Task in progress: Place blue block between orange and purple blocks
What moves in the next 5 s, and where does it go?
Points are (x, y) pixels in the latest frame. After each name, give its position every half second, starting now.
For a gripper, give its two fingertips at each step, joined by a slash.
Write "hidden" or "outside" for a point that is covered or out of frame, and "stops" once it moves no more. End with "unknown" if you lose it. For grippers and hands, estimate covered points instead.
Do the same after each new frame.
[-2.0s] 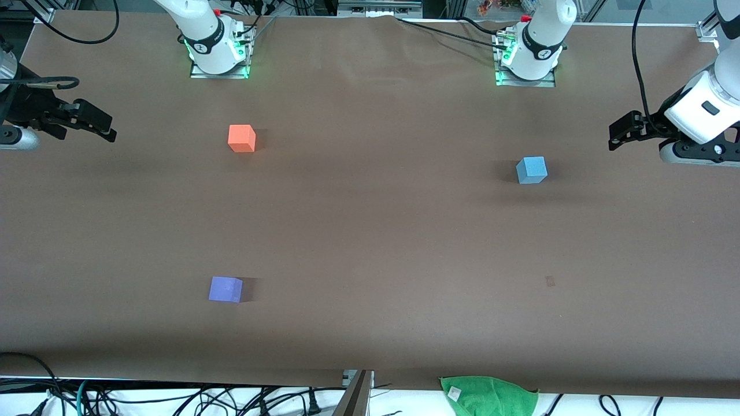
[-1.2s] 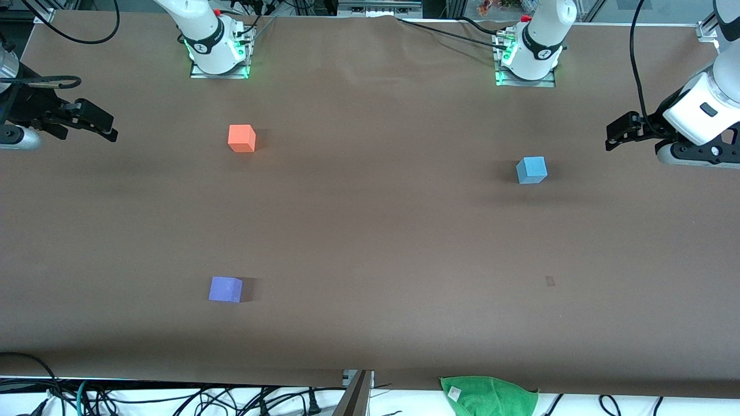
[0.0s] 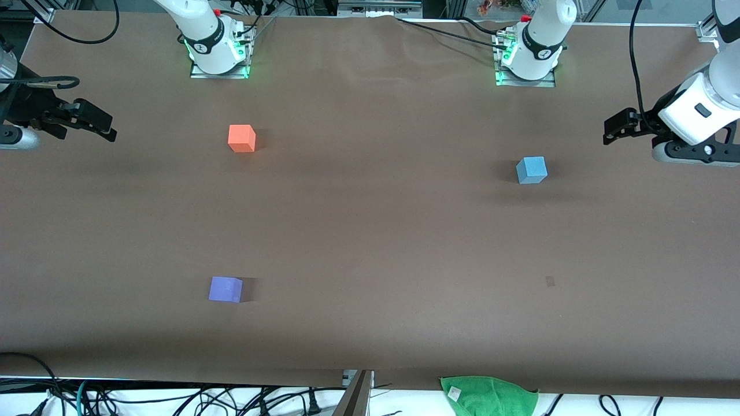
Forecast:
robot's left gripper: (606, 140)/(651, 143) (581, 148)/(621, 152) (545, 174)/(579, 178) (521, 170)/(551, 172) (517, 169)/(546, 171) (518, 167)/(548, 168) (519, 168)/(537, 169) (526, 165)/(545, 166) (492, 158)/(513, 161) (396, 166)/(416, 167) (379, 184)/(397, 184)

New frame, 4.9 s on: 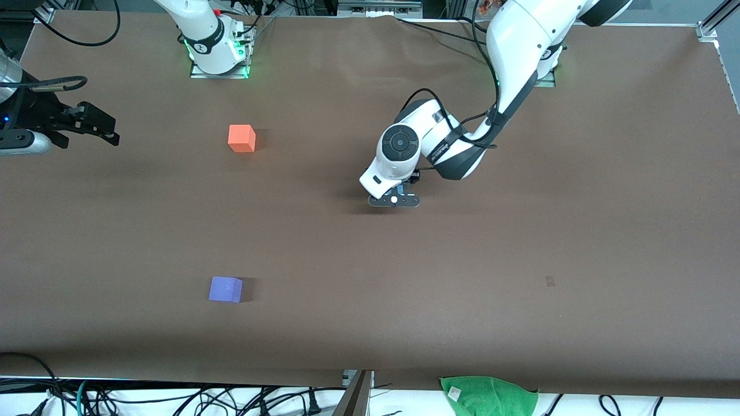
robot's left gripper: (381, 180)/(399, 181) (378, 186)/(395, 186) (370, 188)/(400, 187) (392, 179)/(428, 176) (499, 168)/(543, 170) (603, 166)/(648, 170) (611, 155)/(655, 161) (611, 152)/(656, 157) (597, 148)/(642, 155) stops
robot's right gripper: (69, 144)/(116, 142) (75, 153)/(120, 150) (88, 162)/(131, 160) (108, 172)/(148, 169) (141, 181)/(180, 176) (257, 214)/(292, 211) (357, 210)/(391, 210) (378, 205)/(409, 201) (371, 201)/(402, 196) (372, 197)/(399, 192) (377, 196)/(395, 193)

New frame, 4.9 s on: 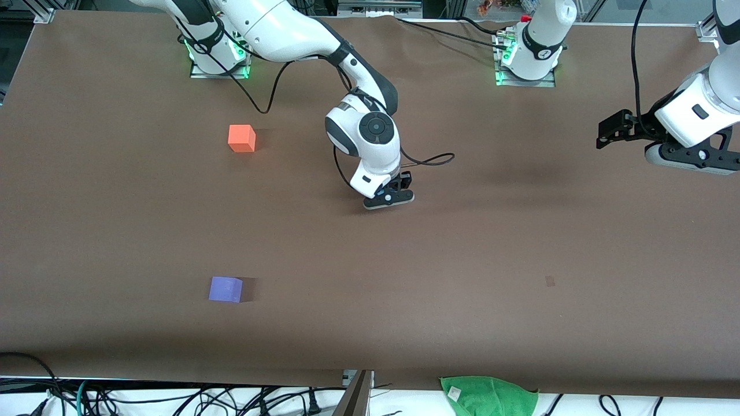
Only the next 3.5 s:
blue block: hidden hidden (266, 225) (244, 216) (236, 208) stops
robot's left gripper: (599, 144)/(643, 151) (597, 143)/(642, 150) (593, 141)/(638, 150) (588, 134)/(632, 144) (577, 152)/(618, 161) (591, 152)/(634, 160) (604, 156)/(651, 164) (610, 165)/(658, 173)
robot's right gripper: (377, 196)/(395, 193) (355, 206)/(373, 204) (264, 231)/(284, 230) (225, 220)/(243, 221) (224, 212)/(241, 213) (215, 211)/(244, 214) (190, 209)/(224, 212) (141, 187)/(180, 188)

